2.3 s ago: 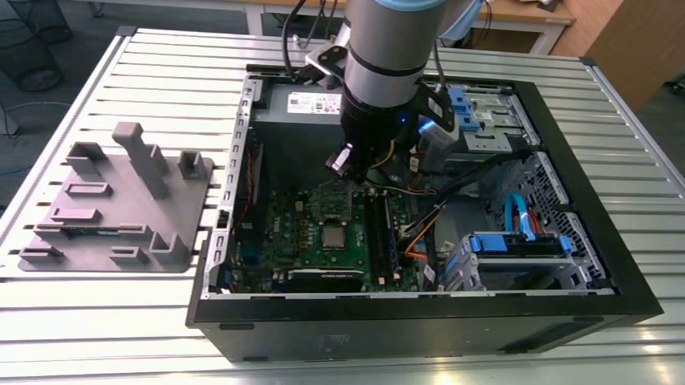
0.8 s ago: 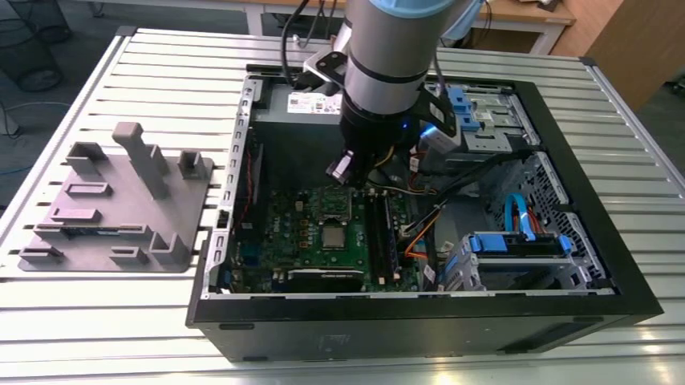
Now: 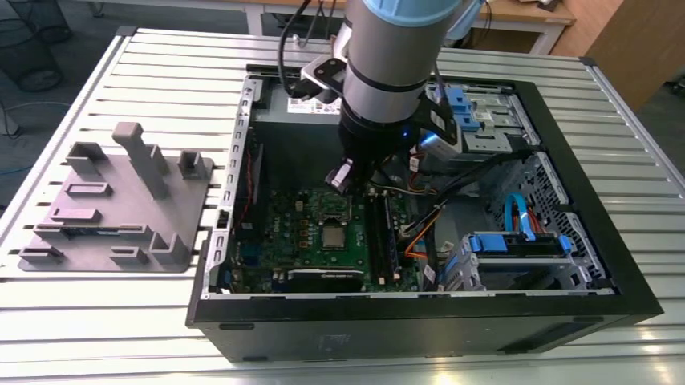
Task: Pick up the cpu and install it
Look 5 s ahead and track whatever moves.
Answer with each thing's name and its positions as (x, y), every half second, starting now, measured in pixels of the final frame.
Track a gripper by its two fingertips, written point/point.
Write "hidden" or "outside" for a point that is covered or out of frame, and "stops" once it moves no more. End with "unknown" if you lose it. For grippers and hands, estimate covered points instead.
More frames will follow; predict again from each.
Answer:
metal CPU socket load plate: (333, 209) (333, 217) (333, 225) (333, 233) stops
gripper: (359, 196)/(359, 196) (360, 203)/(360, 203) (360, 209)/(360, 209) (360, 211)/(360, 211) (360, 211)/(360, 211) (361, 212)/(360, 213) (360, 216)/(360, 216) (354, 219)/(353, 219) (352, 220)/(352, 220) (351, 220)/(350, 220) (347, 220)/(346, 220)

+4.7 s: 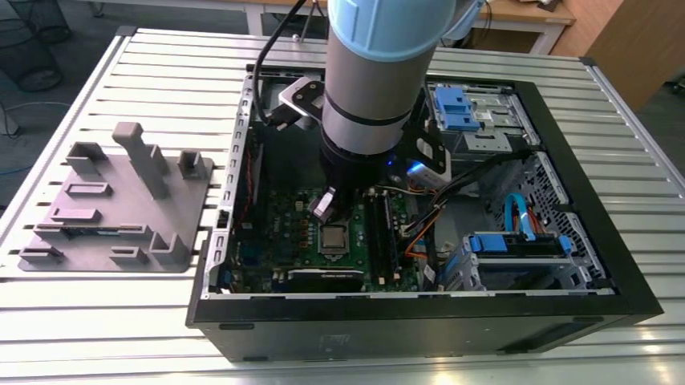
gripper: (347, 220)/(347, 220) (347, 220)/(346, 220) (347, 220)/(346, 220) (347, 215)/(347, 215) (347, 214)/(347, 215) (348, 213)/(347, 214) (348, 211)/(348, 211) (348, 208)/(348, 208) stops

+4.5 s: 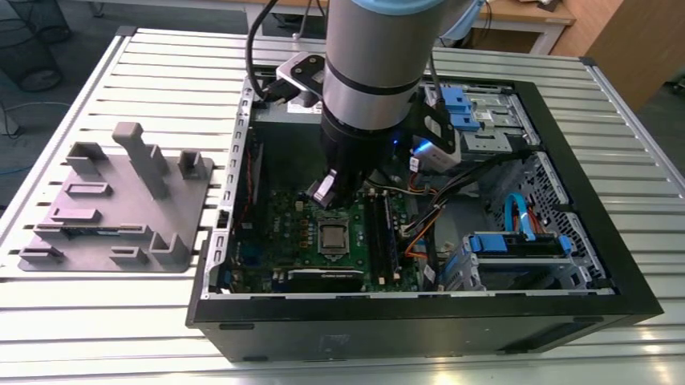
gripper: (348, 207)/(348, 208) (349, 205)/(348, 205) (349, 204)/(349, 204) (349, 204)/(349, 204) (350, 195)/(350, 196) stops

